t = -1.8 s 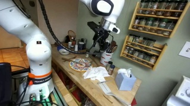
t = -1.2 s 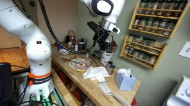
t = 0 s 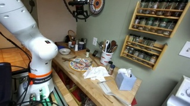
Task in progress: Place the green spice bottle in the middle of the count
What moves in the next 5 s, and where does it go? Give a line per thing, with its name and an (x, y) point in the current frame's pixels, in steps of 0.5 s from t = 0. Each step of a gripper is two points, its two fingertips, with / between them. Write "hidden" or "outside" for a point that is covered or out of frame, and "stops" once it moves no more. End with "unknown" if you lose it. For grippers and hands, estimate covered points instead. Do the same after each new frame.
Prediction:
gripper: (86, 22)/(78, 22) (81, 23)/(74, 23) (82, 23)/(74, 23) (79, 23)/(72, 23) (78, 28)/(71, 28) (81, 33)/(75, 32) (80, 35)/(75, 34) (82, 37)/(77, 37) (83, 39)/(77, 39) (83, 40)/(77, 40) (84, 41)/(79, 41)

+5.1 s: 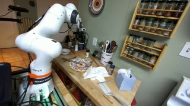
glass spice bottle with dark cap: (82, 43) (82, 43) (82, 43) (82, 43) (82, 43) (82, 43) (82, 43) (81, 43) (81, 41) (80, 37) (79, 35)
gripper: (84, 41)/(79, 41) (83, 41)/(78, 41) (82, 42)/(77, 40) (81, 42)/(77, 41) (82, 42)/(77, 41) (82, 43)/(78, 42) (82, 44)/(79, 43) (81, 44)/(79, 43) (81, 41)/(79, 40) (82, 35)/(79, 35) (81, 33)/(78, 32)

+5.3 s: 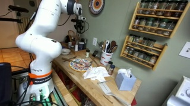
glass spice bottle with dark cap: (78, 35) (80, 38) (82, 41) (83, 43) (83, 44) (84, 48) (86, 53) (87, 54) (88, 55) stops
gripper: (81, 33)/(78, 32) (84, 35)/(81, 34) (84, 38)/(81, 38) (85, 42)/(83, 41) (85, 42)/(83, 41) (85, 46)/(83, 45) (87, 50)/(85, 49) (90, 52)/(88, 50) (90, 52)/(88, 51) (90, 53)/(89, 52) (91, 53)/(89, 51)

